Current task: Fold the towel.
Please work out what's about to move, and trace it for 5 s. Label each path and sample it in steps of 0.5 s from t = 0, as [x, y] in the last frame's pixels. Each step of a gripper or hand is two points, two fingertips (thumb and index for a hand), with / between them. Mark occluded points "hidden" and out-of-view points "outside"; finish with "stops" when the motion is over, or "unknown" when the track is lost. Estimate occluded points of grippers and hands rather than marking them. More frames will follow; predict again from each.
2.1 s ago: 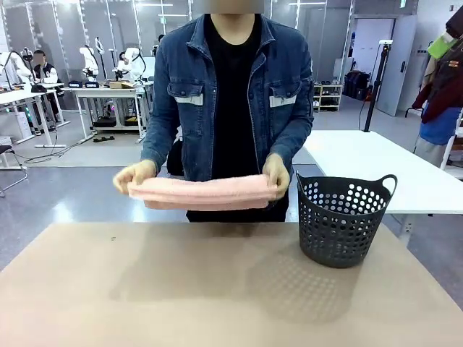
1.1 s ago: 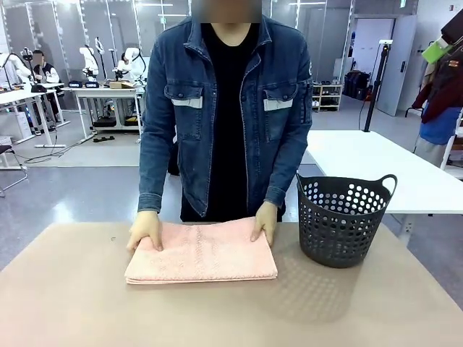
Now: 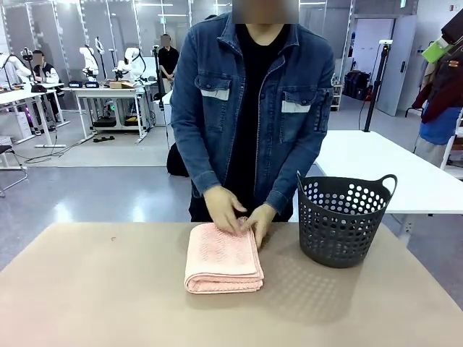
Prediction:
pink towel: [224, 260] [218, 275] [213, 291] stops
black perforated basket: [341, 220] [341, 220] [341, 220] [341, 220] [341, 220] [331, 210] [320, 129] [339, 133] [346, 135] [350, 136] [355, 137]
hand on the left: [245, 210]/[239, 233] [211, 213]/[207, 226] [176, 215]/[174, 219] [163, 223]/[157, 231] [188, 226]/[184, 235] [198, 223]/[192, 228] [255, 212]/[250, 215] [307, 193]/[300, 198] [309, 193]/[301, 199] [298, 198]/[290, 203] [287, 202]/[279, 207]
hand on the right: [241, 231]/[258, 247] [243, 242]/[256, 261] [245, 254]/[255, 275] [289, 200]/[292, 207] [305, 182]/[315, 184] [314, 181]/[325, 180] outside [320, 120]/[320, 128] [314, 131]/[315, 139] [307, 145]/[309, 153] [299, 159]/[303, 167]
robot's left gripper: outside outside outside outside [57, 118]/[34, 119] [132, 199]/[109, 204] [179, 237]/[154, 244] [187, 259]/[163, 267] [195, 269]/[172, 280] [199, 275]/[177, 290] [198, 282]/[194, 285]

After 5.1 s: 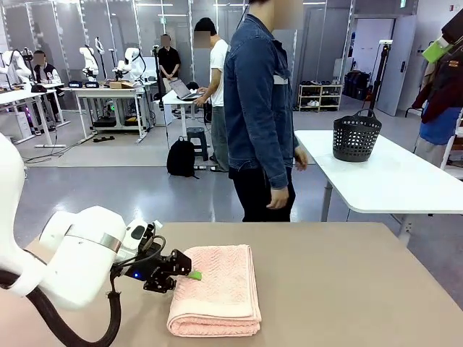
pink towel: [215, 291] [207, 292] [172, 291] [124, 288] [82, 285] [68, 282] [55, 280] [51, 280] stops
hand on the left: [285, 203]/[277, 208] [266, 213]/[257, 217] [268, 203]/[261, 207] [279, 188]/[274, 192] [285, 185]/[278, 189] [287, 188]/[280, 191] [290, 190]/[282, 194] [292, 191]/[285, 194] [292, 191]/[285, 194] [288, 190]/[281, 194] [282, 187]/[274, 190]
robot's left gripper: [198, 281]/[192, 286] [193, 280]/[189, 284] [161, 278]/[158, 281] [108, 280]/[105, 282] [69, 272]/[67, 275] [46, 268]/[44, 270] [35, 263]/[24, 272] [20, 259]/[3, 269] [2, 248]/outside stops

